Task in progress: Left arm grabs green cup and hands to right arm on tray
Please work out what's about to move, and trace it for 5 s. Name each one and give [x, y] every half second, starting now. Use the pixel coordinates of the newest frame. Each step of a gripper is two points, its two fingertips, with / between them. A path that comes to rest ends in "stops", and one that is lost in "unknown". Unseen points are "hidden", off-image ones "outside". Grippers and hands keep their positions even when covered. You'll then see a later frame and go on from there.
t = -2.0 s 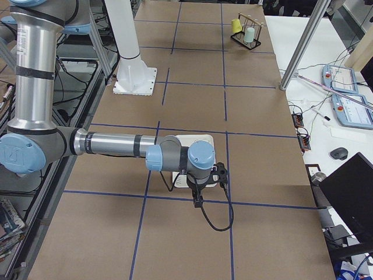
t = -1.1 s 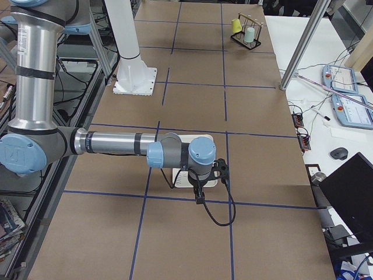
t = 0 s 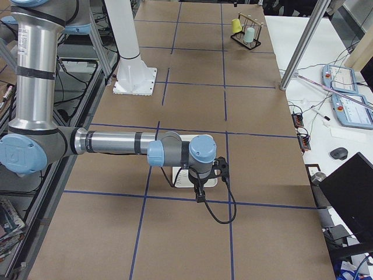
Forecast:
pale green cup: [249, 35] [249, 35] [249, 35] [249, 35] [249, 35] [250, 28] [250, 19] [248, 15] [239, 23] [229, 31] [213, 41]
robot's left gripper: [235, 6]/[233, 11] [246, 18]/[245, 24] [249, 28]/[248, 34] [249, 32]/[249, 38] [249, 33]/[249, 39] [250, 33]/[250, 38] [251, 22]/[251, 26] [247, 12]/[248, 16] [237, 22]/[240, 24] [227, 34]/[230, 32] [211, 44]/[215, 40]
robot's right gripper: [195, 178]/[199, 198] [195, 178]/[199, 198] [195, 178]/[198, 198] [195, 178]/[198, 198] [195, 178]/[198, 198] [195, 178]/[198, 198] [195, 178]/[198, 198] [197, 170]/[202, 189] [205, 148]/[210, 167] [210, 113]/[212, 130] [205, 78]/[206, 95]

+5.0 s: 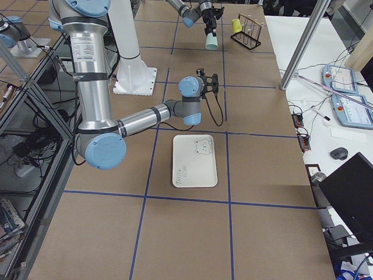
pale green cup: [212, 41] [203, 40] [197, 40] [194, 42] [191, 43] [191, 44] [191, 44] [191, 44] [191, 44] [191, 46] [194, 52]
robot's left gripper: [211, 44]/[214, 40] [203, 45]/[207, 39] [193, 44]/[196, 36] [188, 46]/[192, 38] [189, 49]/[192, 41] [189, 49]/[193, 42] [189, 50]/[193, 42] [189, 50]/[193, 42] [189, 50]/[193, 42] [190, 51]/[195, 41] [200, 50]/[206, 40]
robot's right gripper: [204, 76]/[205, 93] [191, 51]/[192, 66] [188, 38]/[188, 53] [192, 35]/[191, 48] [194, 33]/[192, 47] [195, 33]/[193, 46] [193, 32]/[192, 46] [192, 36]/[191, 45] [192, 39]/[191, 45] [191, 40]/[191, 41] [191, 40]/[191, 41]

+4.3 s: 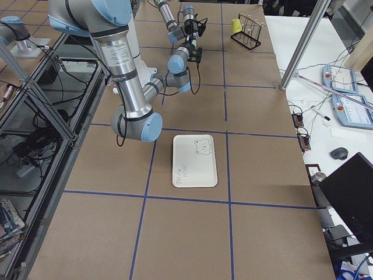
pale green cup: [191, 44] [193, 50] [196, 56] [199, 63] [201, 80] [204, 96] [205, 114] [199, 134] [198, 141] [197, 148] [197, 154]
robot's left gripper: [190, 50]/[193, 42] [196, 51]/[201, 40] [211, 52]/[217, 43] [221, 50]/[227, 48] [221, 36]/[223, 40] [219, 14]/[217, 20] [210, 0]/[207, 5] outside/[202, 1] stops
robot's right gripper: [191, 40]/[191, 42] [191, 40]/[191, 41] [193, 45]/[193, 45] [199, 59]/[199, 59] [199, 77]/[199, 77] [203, 91]/[203, 92] [204, 110]/[204, 110] [198, 130]/[198, 131] [198, 144]/[198, 144] [195, 148]/[195, 154] [194, 136]/[196, 150]

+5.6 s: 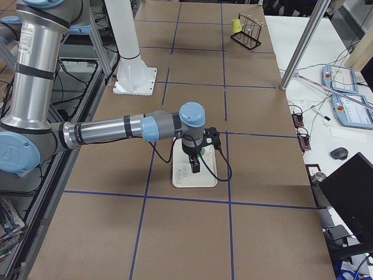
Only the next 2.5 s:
robot's right gripper: [190, 153]/[194, 171] [184, 169]/[188, 188] stops

